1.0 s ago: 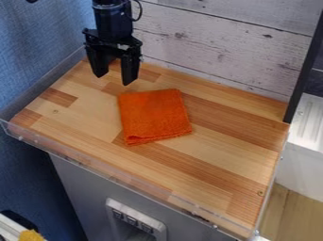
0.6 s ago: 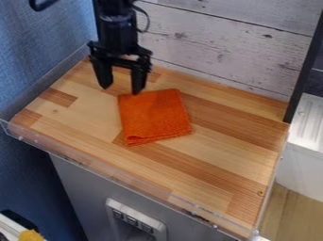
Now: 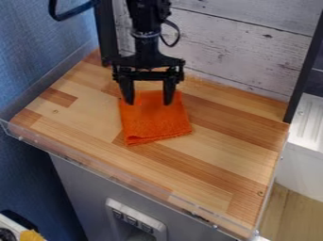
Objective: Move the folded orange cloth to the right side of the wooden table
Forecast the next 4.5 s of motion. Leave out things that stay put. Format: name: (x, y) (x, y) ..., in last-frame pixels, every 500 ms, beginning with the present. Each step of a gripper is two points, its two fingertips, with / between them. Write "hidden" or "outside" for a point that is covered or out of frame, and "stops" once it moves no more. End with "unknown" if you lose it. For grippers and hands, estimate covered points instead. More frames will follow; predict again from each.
folded orange cloth: (153, 116) (153, 116) (153, 116) (156, 116) (168, 114) (182, 113) (202, 119) (213, 129) (209, 135) (207, 137)
black robot gripper: (130, 105)/(167, 105) (139, 110)/(165, 110) (148, 115)/(162, 115) (157, 120)/(163, 120) (168, 119)/(174, 119) (181, 119)/(187, 119) (200, 123)/(205, 124) (209, 133)/(219, 136) (205, 129)/(237, 140) (203, 133)/(245, 148)

